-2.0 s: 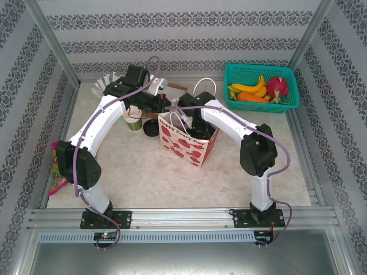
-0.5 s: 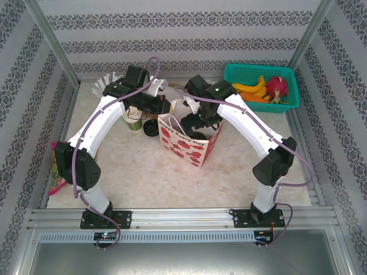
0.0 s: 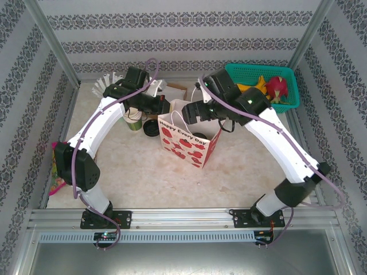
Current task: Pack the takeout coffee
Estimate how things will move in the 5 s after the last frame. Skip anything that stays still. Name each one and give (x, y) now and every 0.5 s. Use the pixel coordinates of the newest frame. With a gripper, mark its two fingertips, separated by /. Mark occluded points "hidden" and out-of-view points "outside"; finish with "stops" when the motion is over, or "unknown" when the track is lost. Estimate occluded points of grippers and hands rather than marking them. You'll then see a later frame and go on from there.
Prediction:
paper bag with red fruit print: (189, 133) (188, 132) (187, 132) (187, 131) (185, 129) (180, 125) (174, 120) stops
robot's left gripper: (171, 111)/(171, 111) (171, 109)/(171, 109) (170, 110)/(170, 110) (167, 110)/(168, 110) (160, 111)/(168, 110) (138, 108)/(157, 106) (98, 108)/(118, 97) (99, 109)/(115, 97) (100, 107)/(108, 98) (105, 103)/(108, 99) (104, 96)/(104, 96)
robot's right gripper: (188, 114)/(210, 108) (215, 122)/(237, 126) (215, 132)/(235, 140) (212, 129)/(217, 130) (214, 123)/(215, 123) (209, 117)/(210, 117) (198, 108)/(199, 108) (204, 100)/(226, 100) (219, 101)/(240, 106) (222, 100)/(243, 104) (223, 100)/(245, 105)

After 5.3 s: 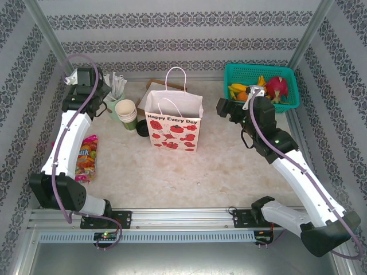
paper bag with red fruit print: (174, 120) (174, 120) (174, 120) (174, 120) (174, 120) (174, 120) (174, 120) (174, 120) (176, 122) (175, 125) (168, 127)
white wrapped straw: hidden hidden (111, 91) (127, 93) (144, 87) (153, 90) (158, 100) (163, 109) (166, 112) hidden hidden
robot's left gripper: (99, 90)/(99, 89) (98, 89)/(98, 89) (99, 90)/(100, 90) (128, 88)/(128, 88) (132, 74)/(132, 74) (144, 77)/(144, 77) (155, 87)/(156, 87) (159, 96)/(161, 96) (169, 98)/(177, 101) (148, 99)/(166, 102) (144, 107)/(159, 108)
robot's right gripper: (223, 100)/(244, 105) (215, 100)/(235, 105) (203, 102)/(221, 102) (202, 101)/(220, 99) (204, 100)/(222, 99) (206, 100)/(224, 99) (205, 106)/(222, 106) (204, 106)/(221, 108) (203, 106)/(220, 109) (201, 107)/(218, 110) (206, 104)/(224, 108)

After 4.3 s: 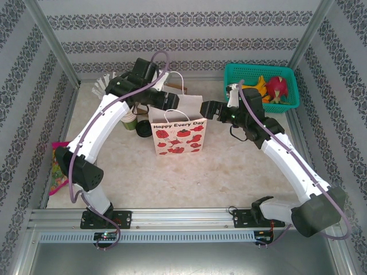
paper bag with red fruit print: (178, 124) (171, 126) (164, 128) (157, 131) (139, 136) (139, 136) (144, 135) (148, 134) (154, 133) (161, 132) (169, 131)
coffee cup with black lid: hidden hidden hidden hidden (150, 139) (150, 139) (154, 139) (158, 138) (160, 138) hidden hidden
cardboard napkin tray: (163, 101) (163, 101) (163, 101) (163, 101) (163, 101) (163, 101) (178, 104) (192, 107) (204, 112) (210, 120) (217, 128)
white napkin: (162, 100) (162, 100) (162, 100) (162, 100) (162, 100) (162, 100) (177, 103) (191, 106) (203, 110) (210, 119) (216, 127)
robot's left gripper: (159, 99)/(176, 104) (144, 105)/(161, 107) (148, 110)/(152, 110) (130, 117)/(130, 117) (111, 125)/(111, 125) (111, 126)/(112, 126) (115, 127)/(115, 127) (122, 125)/(123, 125) (128, 123)/(128, 123) (143, 120)/(143, 120) (145, 114)/(150, 114)
robot's right gripper: (202, 107)/(219, 110) (204, 105)/(222, 108) (209, 103)/(228, 107) (204, 101)/(222, 107) (178, 108)/(189, 112) (172, 108)/(179, 111) (178, 111)/(179, 111) (206, 110)/(207, 110) (228, 122)/(229, 122) (241, 135)/(242, 135) (238, 135)/(245, 137)

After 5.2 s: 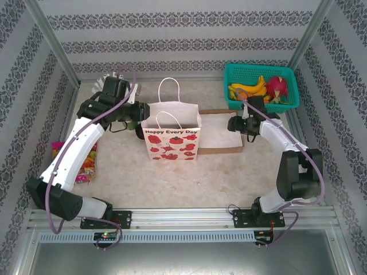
white napkin: (219, 131) (219, 131) (219, 130) (219, 129) (217, 117) (216, 105) (214, 93) (189, 92) (185, 94) (180, 96) (176, 98)
robot's left gripper: (140, 111)/(148, 112) (126, 107)/(147, 107) (123, 105)/(145, 103) (123, 105)/(145, 103) (123, 105)/(145, 103) (131, 102)/(152, 103) (155, 92)/(170, 103) (171, 76)/(183, 93) (180, 76)/(183, 94) (181, 89)/(181, 89) (179, 85)/(179, 86)
robot's right gripper: (231, 127)/(244, 129) (214, 129)/(233, 131) (212, 133)/(229, 133) (219, 131)/(224, 131) (223, 126)/(225, 127) (226, 116)/(227, 116) (224, 96)/(224, 96) (202, 91)/(202, 90) (190, 99)/(190, 98) (183, 111)/(187, 98) (185, 105)/(185, 105)

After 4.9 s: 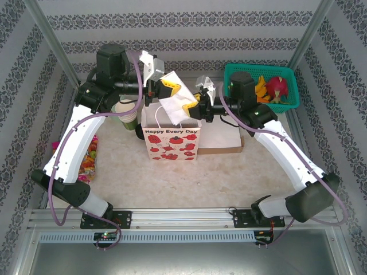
white napkin: (177, 98) (173, 97) (169, 95) (158, 98) (152, 100) (151, 99) (151, 99) (152, 100) (153, 105) (154, 110) (156, 116)
robot's left gripper: (180, 86)/(180, 87) (165, 68)/(175, 84) (152, 67)/(162, 85) (151, 79)/(154, 86) (143, 81)/(147, 90) (135, 79)/(143, 97) (139, 81)/(144, 97) (141, 90)/(141, 90) (136, 92)/(136, 92) (145, 101)/(145, 101) (151, 105)/(152, 105)
robot's right gripper: (184, 108)/(185, 104) (196, 93)/(197, 93) (182, 105)/(182, 104) (167, 108)/(167, 107) (165, 109)/(165, 109) (165, 109)/(165, 108) (164, 108)/(164, 107) (163, 109)/(163, 106) (167, 113)/(175, 98) (187, 94)/(208, 86) (212, 87)/(234, 91)

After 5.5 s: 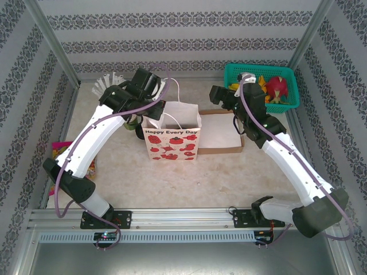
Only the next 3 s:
white napkin: (155, 121) (158, 127) (163, 126) (177, 123) stops
robot's left gripper: (158, 109)/(158, 109) (156, 116)/(160, 117) (152, 111)/(163, 114) (124, 108)/(149, 112) (82, 122)/(107, 115) (75, 148)/(96, 138) (102, 136)/(122, 133)
robot's right gripper: (216, 88)/(237, 93) (216, 89)/(236, 94) (216, 92)/(236, 97) (225, 96)/(245, 102) (252, 115)/(271, 125) (248, 125)/(267, 131) (238, 121)/(258, 122)

